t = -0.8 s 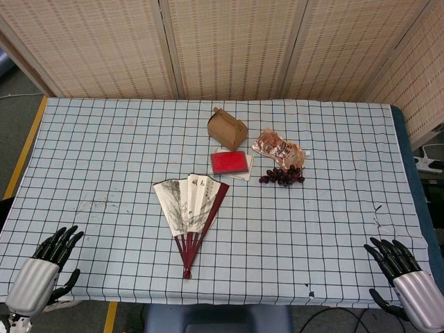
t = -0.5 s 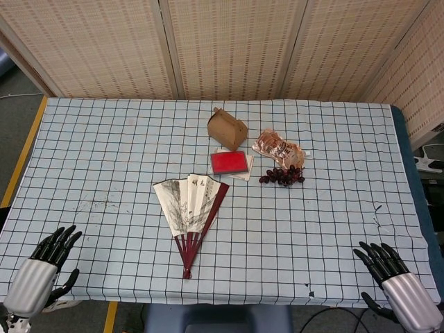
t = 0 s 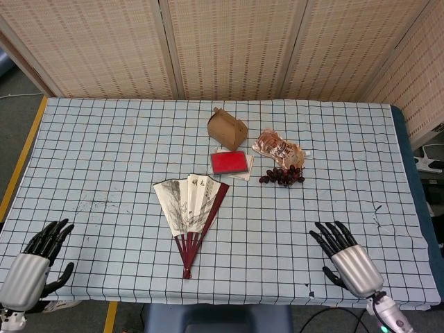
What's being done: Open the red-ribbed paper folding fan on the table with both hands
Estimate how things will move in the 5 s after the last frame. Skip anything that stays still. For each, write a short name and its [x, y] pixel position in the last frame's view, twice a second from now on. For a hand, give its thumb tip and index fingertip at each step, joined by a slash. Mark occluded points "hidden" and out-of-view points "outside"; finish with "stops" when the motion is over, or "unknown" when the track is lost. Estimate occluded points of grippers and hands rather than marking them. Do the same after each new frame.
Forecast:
red-ribbed paper folding fan: [191, 214] [191, 214] [191, 214] [191, 214] [192, 215] [190, 221] [185, 218] [180, 212] [175, 211] [173, 210] [170, 204]
left robot hand: [72, 264]/[74, 225] [78, 257]/[81, 221] [76, 256]/[79, 219] [74, 255]/[77, 218] [72, 255]/[74, 217] [72, 253]/[74, 217] [92, 257]/[96, 223] [135, 253]/[132, 217] [137, 238]/[138, 220] [132, 227]/[133, 212] [116, 217]/[115, 200]
right robot hand: [324, 268]/[310, 232] [258, 239]/[241, 212] [228, 230]/[213, 207] [211, 230]/[200, 214] [206, 234]/[199, 217] [201, 236]/[195, 221] [191, 226]/[190, 214] [183, 219]/[184, 210] [179, 218]/[180, 209] [179, 215]/[180, 207] [188, 215]/[189, 207]

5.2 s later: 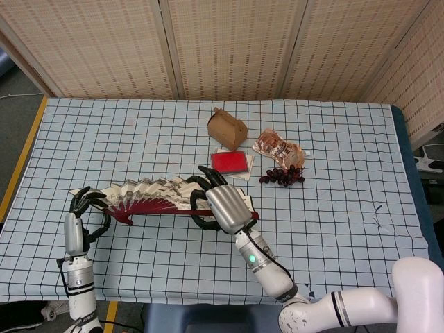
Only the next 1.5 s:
red-ribbed paper folding fan: [169, 200] [174, 208] [198, 218] [222, 226]
left robot hand: [108, 213]/[106, 196] [113, 220]/[115, 206] [120, 232]/[116, 203] [111, 237]/[104, 205]
right robot hand: [193, 216]/[194, 207] [205, 231]/[205, 223] [230, 252]/[227, 243] [267, 264]/[263, 257]

